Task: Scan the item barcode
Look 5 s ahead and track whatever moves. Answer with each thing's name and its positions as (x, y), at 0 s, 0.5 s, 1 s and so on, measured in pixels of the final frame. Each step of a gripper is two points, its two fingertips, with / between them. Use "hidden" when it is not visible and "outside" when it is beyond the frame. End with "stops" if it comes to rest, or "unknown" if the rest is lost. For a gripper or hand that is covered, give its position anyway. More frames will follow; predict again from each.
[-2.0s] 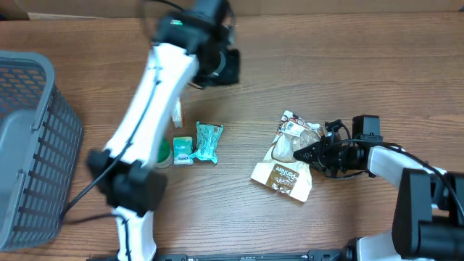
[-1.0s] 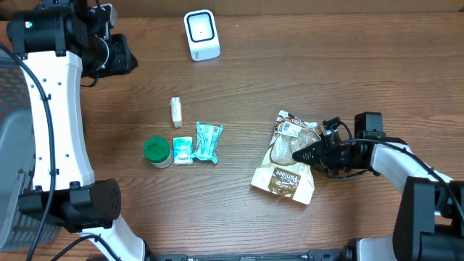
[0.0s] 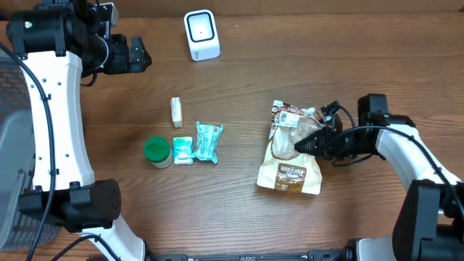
beige and brown snack pouch: (291, 149) (283, 138) (275, 127) (274, 122) (268, 66) (255, 27) (227, 16) (218, 16) (246, 27) (281, 39) (316, 52)
robot's right gripper: (296, 148)/(296, 148) (280, 131)/(280, 131) (278, 126)/(278, 126) (277, 124)/(277, 124) (273, 61)/(273, 61) (254, 13)/(254, 13) (235, 14)/(235, 14) (226, 15)/(226, 15) (226, 17)/(226, 17) (234, 20)/(234, 20) (324, 45)/(324, 45)

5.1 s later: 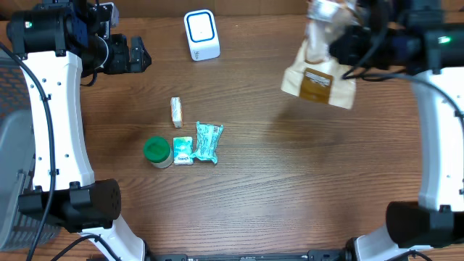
beige and brown snack pouch: (323, 54) (343, 86) (351, 112) (344, 124) stops
teal wipes packet: (207, 142) (207, 142) (207, 142) (207, 142) (207, 142) (207, 142) (208, 143) (208, 144) (212, 145) (218, 147) (224, 148)
robot's right gripper: (336, 52)/(336, 52) (354, 90)/(355, 90) (360, 115)/(362, 116) (359, 103)/(375, 119) (301, 98)/(315, 101) (227, 128)/(233, 129) (207, 147)/(211, 147) (210, 160)/(216, 161) (231, 157)/(232, 157) (239, 137)/(249, 127) (208, 152)/(211, 151)

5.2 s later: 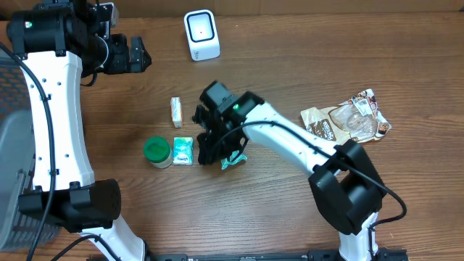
robot's right gripper: (203, 163)/(205, 162) (222, 165)/(224, 164) (245, 142)/(250, 142) (255, 123)/(261, 123) (248, 119)/(254, 118) (254, 130)/(258, 130) (250, 128)/(255, 128) (247, 127)/(251, 127) (253, 147)/(257, 148) (238, 167)/(243, 167) (238, 171)/(244, 170)

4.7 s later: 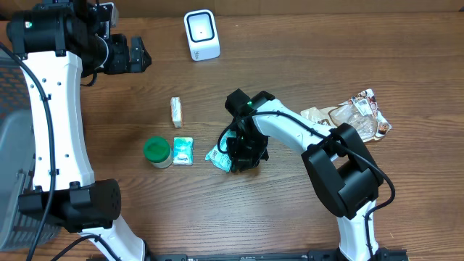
teal wipes packet: (226, 150) (228, 149) (228, 149) (226, 145) (223, 140) (241, 91) (260, 78) (241, 66) hidden (206, 17) (208, 18)
robot's right gripper: (235, 171)/(240, 171) (236, 148)/(245, 147) (237, 128)/(255, 121) (231, 143)/(242, 139) (231, 138)/(231, 138) (256, 86)/(256, 86) (278, 75)/(278, 75) (256, 63)/(256, 63) (229, 23)/(229, 23) (210, 15)/(210, 15) (212, 20)/(212, 19)

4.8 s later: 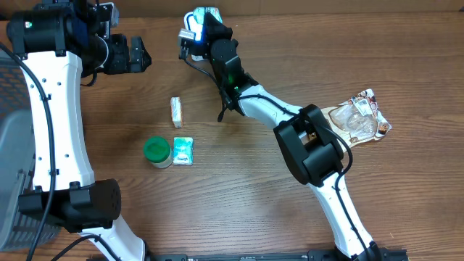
teal wipes packet: (207, 18) (210, 18) (216, 9) (260, 38) (339, 86) (336, 90) (332, 94) stops
robot's right gripper: (210, 18)/(210, 18) (212, 18)/(212, 18) (224, 10)/(224, 9) (286, 45)/(286, 45) (359, 96)/(359, 96) (354, 116)/(375, 128) (328, 94)/(351, 103) (231, 114)/(249, 117) (190, 145)/(204, 146) (186, 158)/(197, 158) (191, 161)/(193, 161)

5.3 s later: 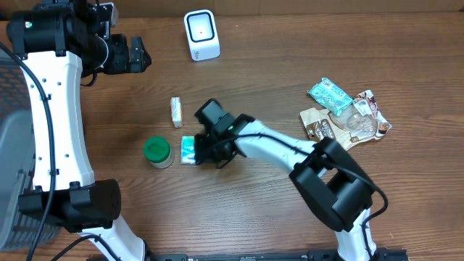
small teal tissue pack: (191, 150) (218, 146) (231, 144) (231, 144) (231, 144) (230, 144) (229, 139) (227, 131) stops
robot's right gripper: (200, 159)/(200, 159) (230, 148)/(232, 147) (220, 151)/(221, 151) (235, 153)/(235, 153) (236, 144)/(236, 144) (218, 167)/(218, 167) (232, 167)/(232, 167) (236, 122)/(236, 122) (241, 119)/(248, 121) (237, 124)/(248, 125) (235, 133)/(244, 134)

